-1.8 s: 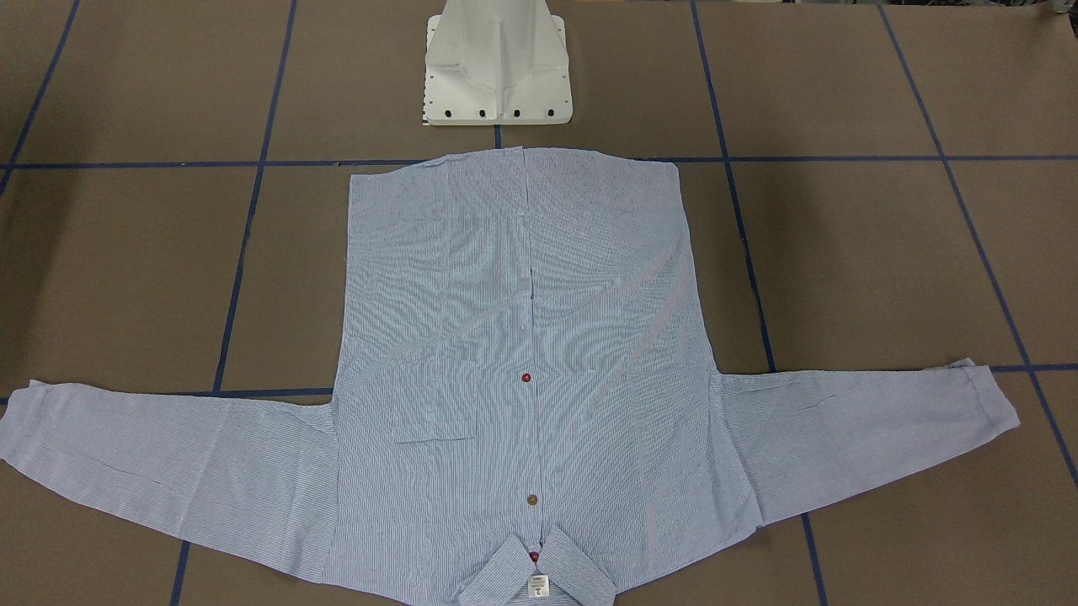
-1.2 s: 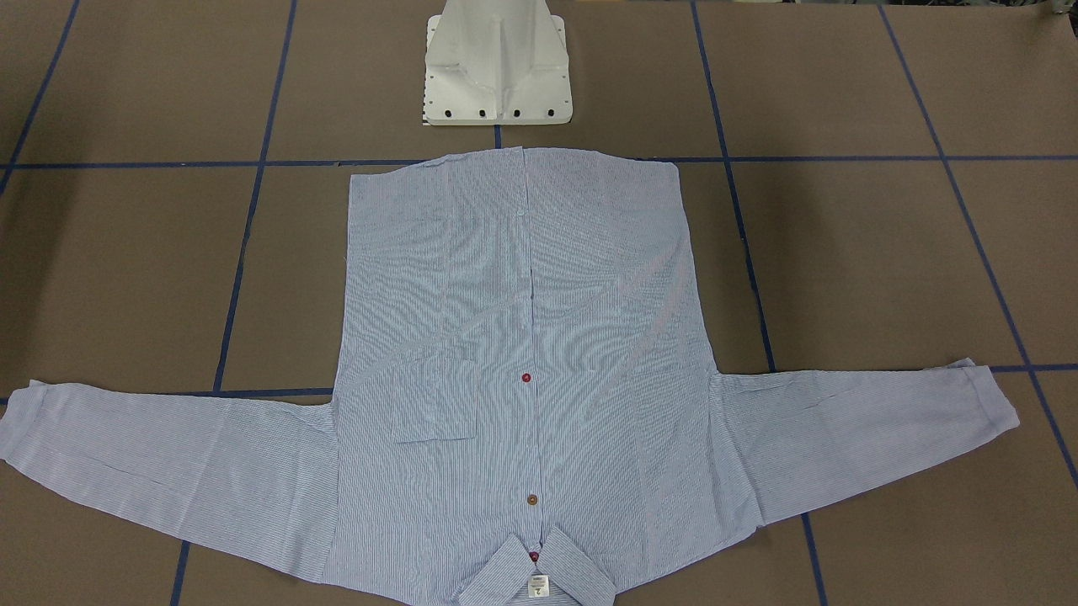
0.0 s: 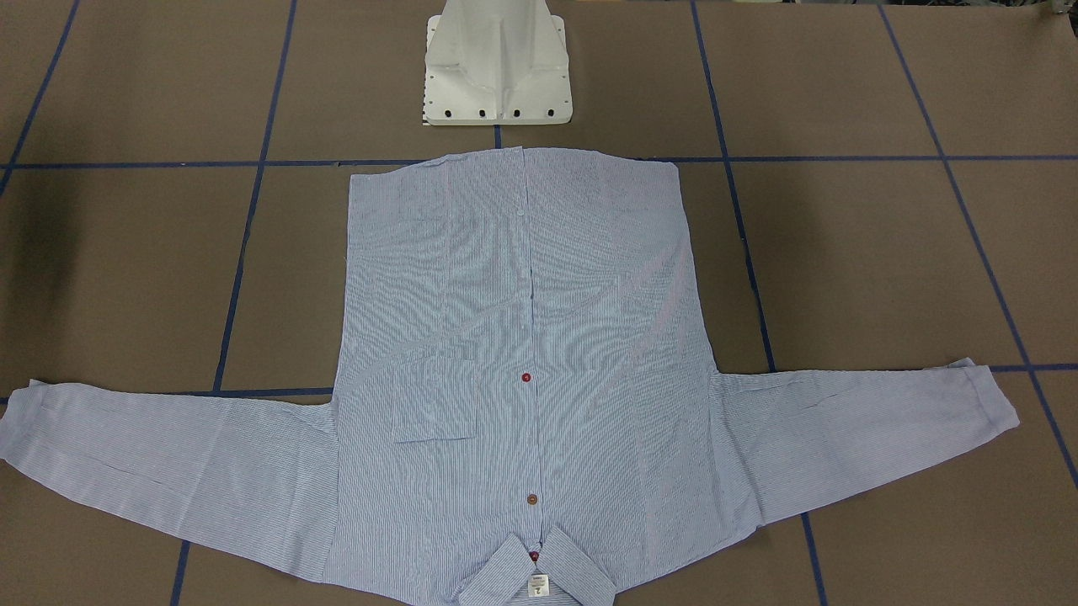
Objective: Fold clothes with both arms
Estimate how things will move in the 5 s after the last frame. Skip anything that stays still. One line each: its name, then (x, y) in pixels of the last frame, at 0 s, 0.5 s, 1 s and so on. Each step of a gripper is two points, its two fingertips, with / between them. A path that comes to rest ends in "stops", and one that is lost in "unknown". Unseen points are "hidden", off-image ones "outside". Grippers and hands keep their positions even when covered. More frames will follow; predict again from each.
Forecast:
light blue striped shirt: (512, 397) (512, 397) (512, 397) (512, 397) (512, 397) (512, 398) (512, 399) (519, 399) (526, 399) (551, 396) (567, 394)
robot's right gripper: outside (18, 383)/outside (45, 392)/outside (57, 389)/outside (66, 388)/(11, 396) (67, 393)/(34, 399) (57, 401)/(53, 402) (66, 402)/(63, 403) (144, 408)/(140, 410) (285, 400)/(281, 404) (397, 398)/(392, 402)

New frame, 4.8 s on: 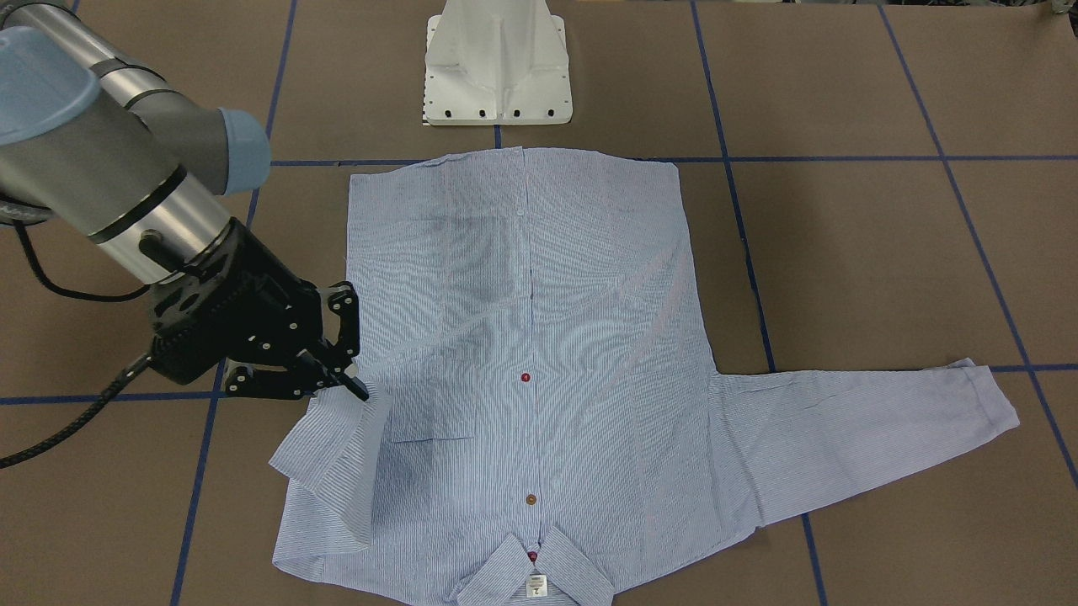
robot's left gripper: outside outside outside outside outside outside outside outside outside outside outside/(1028, 389)
robot's right gripper: (361, 398)/(357, 401) (431, 404)/(427, 407) (468, 419)/(463, 422) (520, 421)/(516, 423) (572, 439)/(568, 441) (606, 439)/(597, 444) (649, 410)/(605, 435) (655, 405)/(602, 434) (612, 371)/(549, 402) (481, 328)/(406, 355) (409, 314)/(330, 340)

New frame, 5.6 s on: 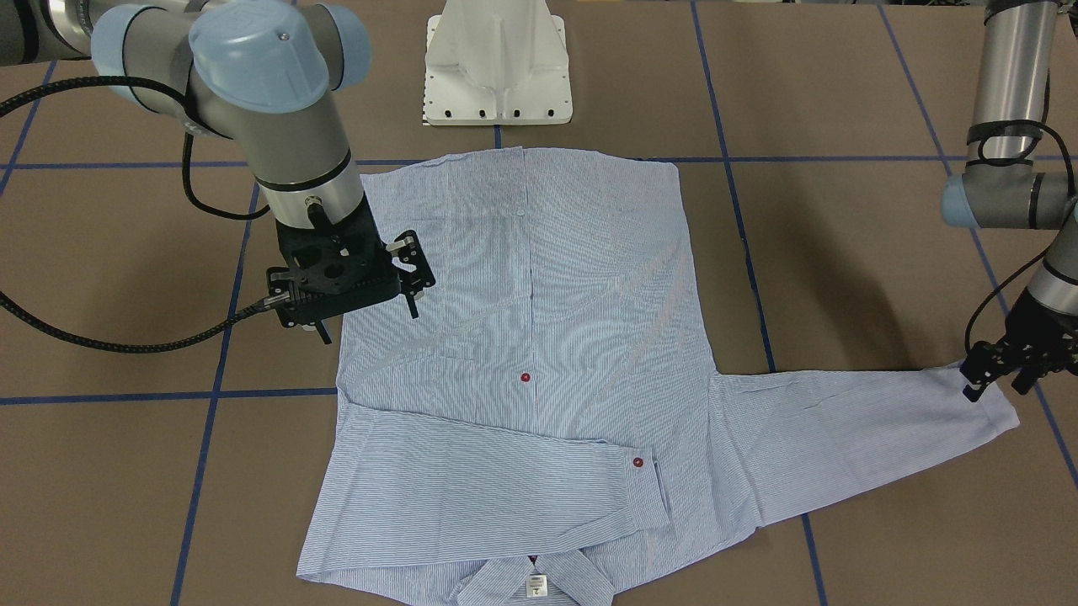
light blue striped shirt: (571, 392) (571, 392) (571, 392) (571, 392) (571, 392) (571, 392) (572, 392) (573, 392) (580, 390) (586, 389) (592, 387)
robot's left gripper: (1017, 391)/(970, 398) (1011, 386)/(966, 392) (1012, 384)/(968, 390) (1010, 385)/(969, 392) (1014, 387)/(973, 393) (1010, 387)/(976, 394) (1009, 386)/(977, 393) (999, 389)/(982, 393) (983, 390)/(982, 391) (1024, 392)/(1024, 392) (1076, 351)/(1076, 351)
robot's right gripper: (411, 314)/(332, 338) (414, 314)/(336, 338) (414, 314)/(336, 338) (411, 316)/(333, 340) (408, 322)/(331, 347) (411, 322)/(334, 346) (411, 322)/(334, 346) (410, 322)/(333, 347) (408, 324)/(330, 348) (400, 323)/(322, 347) (343, 319)/(263, 339)

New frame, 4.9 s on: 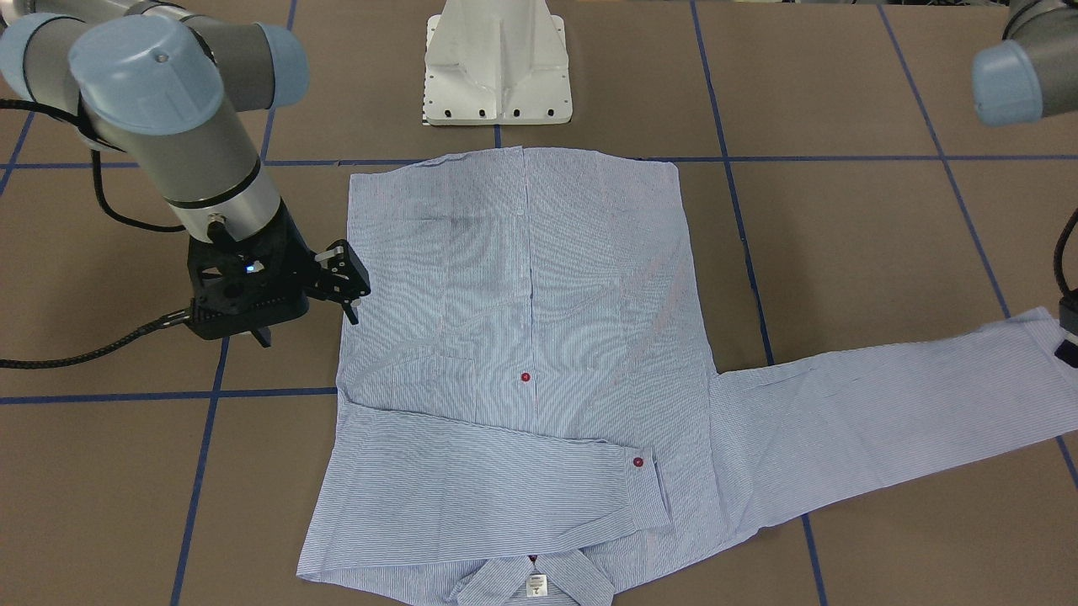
light blue striped shirt: (591, 387) (597, 382) (600, 380) (598, 382) (572, 384) (546, 385) (526, 385) stops
robot's left gripper: (1070, 361)/(1070, 361) outside outside (1076, 304)/(1076, 305) (974, 314)/(973, 314) (795, 296)/(794, 297) (639, 319)/(639, 319) (597, 355)/(596, 355) (558, 376)/(557, 376) (483, 371)/(482, 371) (457, 360)/(457, 360)
robot's right gripper: (352, 320)/(272, 341) (295, 319)/(212, 335) (258, 323)/(173, 336) (237, 325)/(151, 337) (233, 326)/(148, 338) (227, 327)/(142, 338) (193, 324)/(109, 334) (179, 322)/(96, 332) (178, 322)/(95, 331) (175, 325)/(92, 334) (170, 328)/(87, 335)

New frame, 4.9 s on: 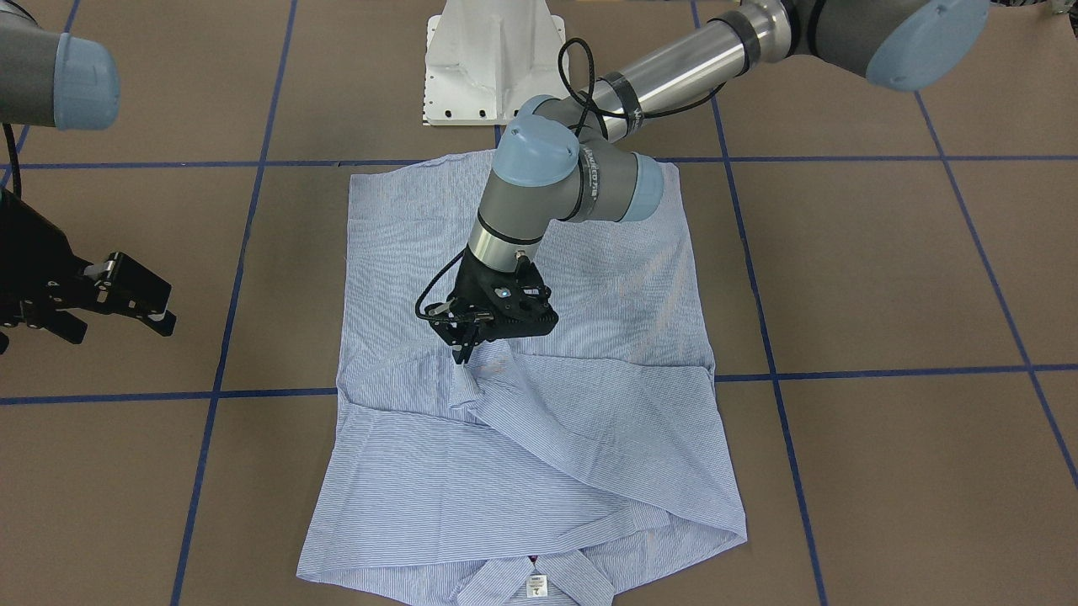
robot's left gripper: (459, 360)/(459, 360) (437, 359)/(435, 359) (428, 345)/(388, 343) (454, 346)/(392, 343) (533, 332)/(472, 334) (627, 306)/(566, 306) (664, 381)/(602, 385) (721, 488)/(655, 499) (770, 538)/(705, 552) (754, 536)/(695, 549) (740, 531)/(692, 540)
robot's right gripper: (170, 328)/(87, 335) (167, 328)/(85, 335) (163, 329)/(80, 336) (165, 314)/(84, 321) (222, 246)/(149, 256) (303, 211)/(240, 217) (339, 183)/(279, 188) (354, 173)/(296, 177) stops

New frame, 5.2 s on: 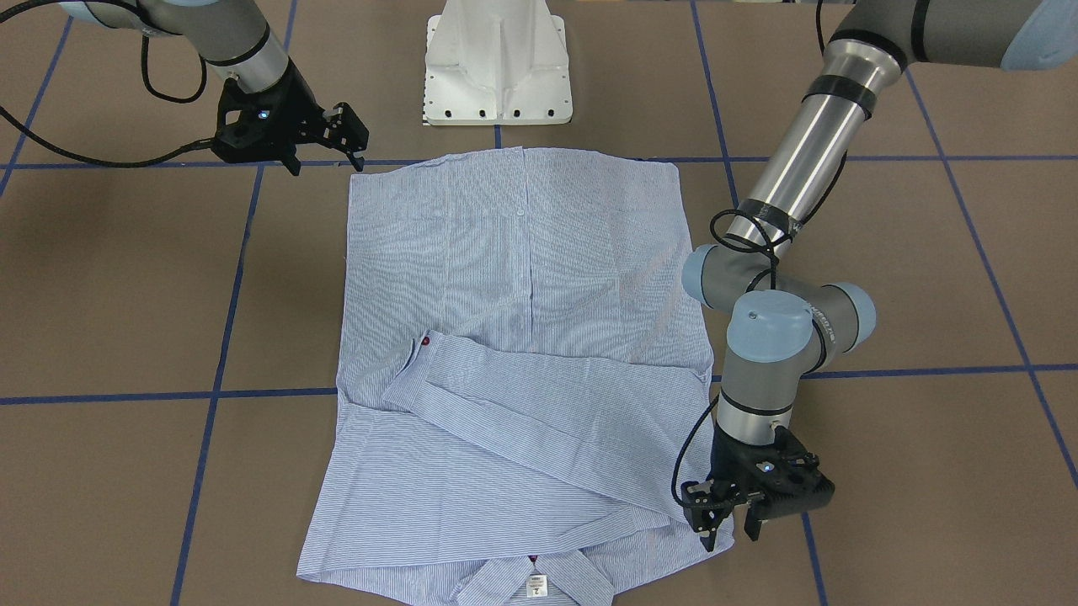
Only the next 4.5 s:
robot's left gripper: (747, 536)/(705, 545) (740, 544)/(726, 548) (737, 544)/(728, 546) (750, 548)/(750, 549) (769, 553)/(767, 554) (773, 543)/(742, 551) (756, 450)/(691, 459) (772, 352)/(708, 356) (777, 327)/(713, 330) (777, 326)/(713, 330)
robot's right gripper: (360, 167)/(301, 171) (359, 168)/(300, 172) (357, 169)/(299, 172) (359, 168)/(300, 172) (358, 168)/(300, 172) (356, 170)/(298, 174) (375, 175)/(318, 178) (391, 189)/(337, 191) (393, 190)/(341, 192) (382, 187)/(347, 187)

